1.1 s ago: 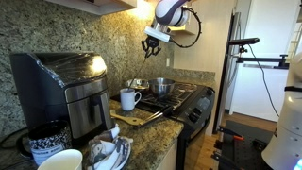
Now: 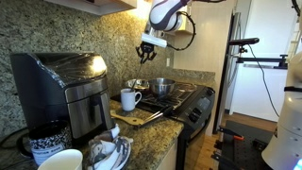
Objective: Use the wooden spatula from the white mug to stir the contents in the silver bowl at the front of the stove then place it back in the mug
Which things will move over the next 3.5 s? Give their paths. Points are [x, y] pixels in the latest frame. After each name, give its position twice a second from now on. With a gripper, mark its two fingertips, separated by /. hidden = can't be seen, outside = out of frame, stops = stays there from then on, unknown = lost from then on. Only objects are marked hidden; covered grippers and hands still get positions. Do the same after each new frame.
gripper: [143, 63]/[141, 63] [146, 64]/[137, 62] [148, 63]/[135, 60] [153, 58]/[140, 57] [161, 53]/[148, 54] [167, 54]/[155, 56] [169, 60]/[157, 63] unknown

